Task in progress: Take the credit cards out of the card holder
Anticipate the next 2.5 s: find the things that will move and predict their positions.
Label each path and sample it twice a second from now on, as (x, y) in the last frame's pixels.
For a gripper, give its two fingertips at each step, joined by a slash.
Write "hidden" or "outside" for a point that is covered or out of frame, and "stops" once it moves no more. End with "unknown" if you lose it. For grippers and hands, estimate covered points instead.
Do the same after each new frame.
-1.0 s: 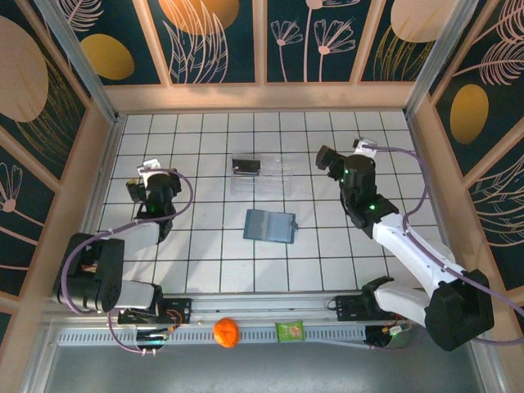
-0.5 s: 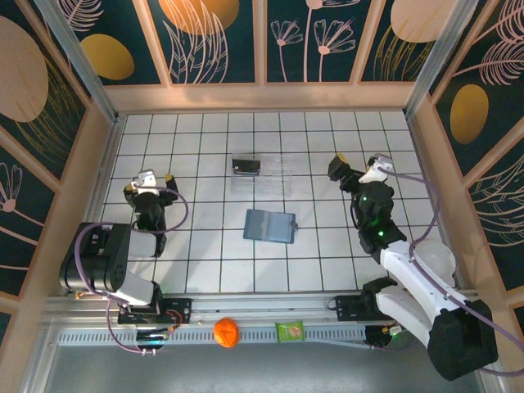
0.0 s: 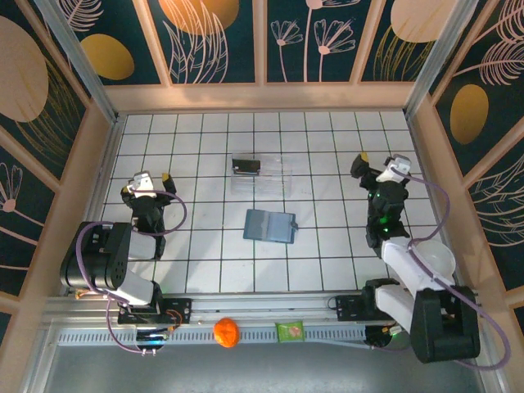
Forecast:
robot's right gripper: (365, 155)/(394, 165) (368, 169)/(395, 176) (359, 175)/(385, 180) stops

